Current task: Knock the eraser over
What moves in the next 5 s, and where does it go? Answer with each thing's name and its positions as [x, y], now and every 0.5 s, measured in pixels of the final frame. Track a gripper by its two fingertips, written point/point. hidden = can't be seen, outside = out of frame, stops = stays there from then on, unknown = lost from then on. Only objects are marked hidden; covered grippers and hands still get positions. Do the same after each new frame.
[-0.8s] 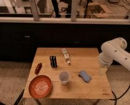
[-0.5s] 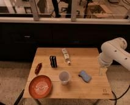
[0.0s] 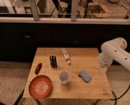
robot's right gripper: [101, 76]/[97, 61] [101, 76]/[97, 61] [99, 76]/[95, 61] [96, 75]/[91, 61] [90, 75]/[85, 60] [85, 74]/[80, 60] [81, 71]/[77, 62] [77, 67]/[76, 66] [75, 67]/[74, 66] [72, 66]/[72, 65] [71, 65]/[70, 64]

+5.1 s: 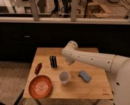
robot's right gripper: [70, 65]/[70, 64] [68, 65]/[68, 64] [67, 65]/[66, 64] [65, 65]/[64, 65] [62, 66]/[62, 65] [61, 66]/[60, 65] [60, 66]/[59, 65] [59, 66]/[58, 65] [58, 66]/[57, 65] [57, 66]/[56, 65] [57, 66]/[56, 65]

